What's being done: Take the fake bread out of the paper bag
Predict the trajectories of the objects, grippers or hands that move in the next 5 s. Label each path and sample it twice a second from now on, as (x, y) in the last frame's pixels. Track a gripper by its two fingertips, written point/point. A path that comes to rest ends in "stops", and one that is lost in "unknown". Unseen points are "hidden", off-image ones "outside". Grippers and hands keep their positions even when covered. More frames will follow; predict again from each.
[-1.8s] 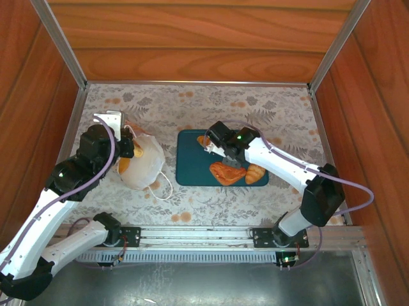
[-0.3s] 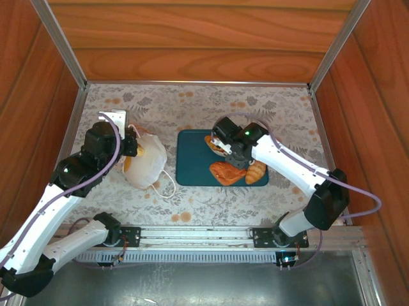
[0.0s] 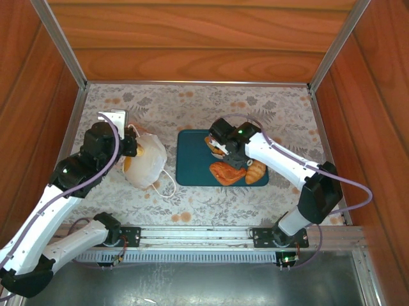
white-tipped tongs: (228, 154) (229, 154) (208, 160) (166, 173) (151, 170) (146, 168) (144, 167) (143, 166) (143, 166) (157, 161) (157, 166)
robot's right gripper: (237, 162)/(244, 152) (237, 161)/(246, 150) (217, 173)/(224, 164) (179, 183)/(184, 174) (164, 174)/(169, 164) (161, 174)/(166, 165) (157, 173)/(162, 164) (158, 172)/(163, 164) (158, 172)/(162, 166) (164, 171)/(169, 167) (164, 179)/(169, 176)

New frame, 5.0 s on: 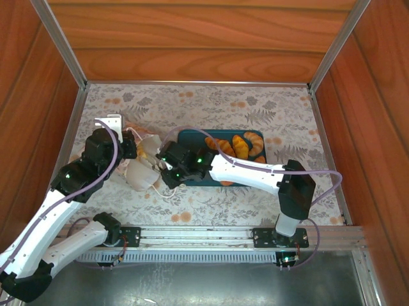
long ridged bread: (137, 149) (139, 149) (143, 148) (152, 151) (179, 153) (190, 158) (196, 163) (199, 165) stops
white-tipped tongs: (157, 166) (162, 168) (168, 170) (177, 173) (204, 179) (213, 184) (216, 187) (217, 180) (216, 174) (212, 171) (210, 171)
robot's right gripper: (164, 179)/(169, 176) (167, 179)/(172, 176) (174, 185)/(179, 183) (185, 187)/(189, 184) (212, 194)/(216, 192) (220, 195)/(225, 194) (216, 199)/(223, 199) (220, 197)/(228, 197) (214, 178)/(223, 176) stops

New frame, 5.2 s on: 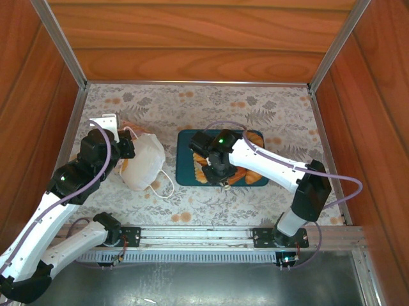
long ridged bread: (201, 166) (201, 167) (201, 167) (196, 170) (195, 172) stops
white-tipped tongs: (210, 171) (209, 170) (208, 169) (206, 172) (207, 172) (209, 171) (206, 169) (183, 173) (160, 177) (140, 179) (137, 176)
robot's left gripper: (128, 131)/(128, 131) (128, 131)/(128, 131) (123, 137)/(123, 137) (119, 141)/(119, 141) (122, 139)/(122, 139) (121, 136)/(122, 136) (123, 136)/(123, 136) (118, 139)/(118, 139) (123, 138)/(123, 138) (127, 136)/(127, 136) (130, 136)/(130, 136)
robot's right gripper: (215, 181)/(224, 177) (213, 179)/(224, 175) (211, 178)/(222, 172) (212, 183)/(218, 177) (214, 182)/(219, 175) (218, 181)/(221, 171) (214, 175)/(219, 163) (190, 192)/(194, 181) (164, 188)/(166, 177) (151, 185)/(153, 173) (146, 184)/(148, 174)

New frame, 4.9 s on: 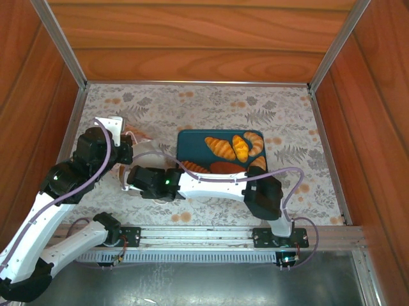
paper bag: (133, 157) (132, 158) (129, 159) (130, 151) (130, 157) (128, 151) (126, 147) (125, 145) (124, 143) stops
oval bread roll: (120, 163) (120, 164) (124, 161) (127, 160) (125, 168) (129, 159) (139, 151) (158, 144) (178, 137) (194, 132) (193, 135)
white-tipped tongs: (136, 177) (139, 176) (147, 168) (153, 165) (152, 171) (157, 160) (166, 152) (181, 151) (197, 149) (207, 147) (205, 150)
robot's left gripper: (129, 136)/(130, 136) (127, 136)/(128, 136) (123, 141)/(123, 141) (127, 138)/(127, 138) (123, 135)/(124, 135) (126, 132)/(126, 132) (129, 131)/(129, 131) (133, 128)/(133, 128) (134, 125)/(134, 124) (138, 127)/(148, 125) (134, 130)/(148, 127)
robot's right gripper: (146, 184)/(148, 173) (150, 180)/(152, 172) (154, 182)/(159, 177) (160, 176)/(164, 174) (163, 181)/(166, 180) (169, 169)/(173, 169) (167, 165)/(171, 166) (177, 172)/(180, 173) (194, 165)/(197, 167) (204, 154)/(207, 157) (201, 156)/(204, 160)

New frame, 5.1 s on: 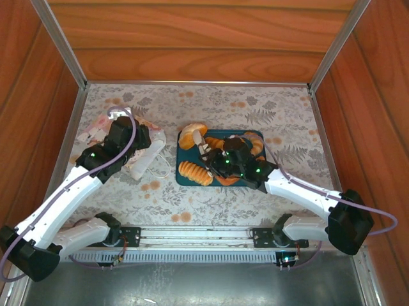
paper bag: (123, 141) (123, 141) (123, 141) (123, 141) (123, 141) (123, 141) (124, 141) (124, 141) (125, 141) (146, 125) (168, 108)
oval bread roll: (192, 136) (194, 143) (195, 149) stops
white-tipped tongs: (204, 151) (208, 160) (216, 166) (218, 161) (218, 154) (219, 146) (242, 137) (253, 139) (264, 142) stops
robot's left gripper: (134, 131)/(147, 128) (132, 133)/(145, 130) (132, 135)/(145, 131) (129, 135)/(142, 132) (125, 135)/(139, 132) (128, 136)/(141, 133) (135, 147)/(151, 149) (159, 145)/(168, 151) (164, 143)/(164, 143) (143, 104)/(144, 104) (148, 69)/(148, 69)
robot's right gripper: (200, 158)/(204, 162) (204, 168)/(209, 173) (214, 177)/(221, 183) (202, 164)/(210, 164) (206, 172)/(214, 169) (212, 161)/(221, 159) (248, 148)/(257, 148) (261, 151)/(270, 152) stops

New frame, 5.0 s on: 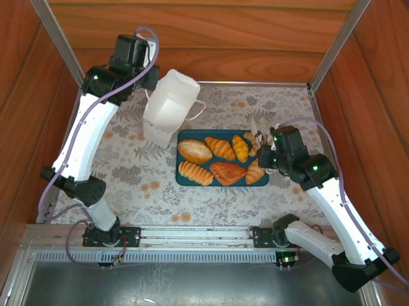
paper bag: (168, 108) (162, 100) (157, 103) stops
white-tipped tongs: (262, 142) (262, 142) (263, 140) (277, 135) (284, 131) (293, 130) (288, 134) (284, 139) stops
robot's left gripper: (148, 69)/(148, 69) (145, 64)/(145, 64) (125, 62)/(139, 64) (112, 81)/(138, 83) (111, 103)/(139, 102) (100, 145)/(126, 138) (98, 145)/(123, 138) (98, 148)/(123, 141) (99, 147)/(124, 141) (94, 141)/(119, 136) (101, 141)/(124, 138)
robot's right gripper: (258, 152)/(268, 153) (258, 152)/(268, 153) (260, 151)/(269, 153) (271, 146)/(280, 148) (276, 142)/(284, 145) (282, 141)/(289, 144) (277, 148)/(285, 149) (277, 153)/(288, 154) (278, 151)/(299, 152) (284, 136)/(307, 141) (274, 141)/(294, 147)

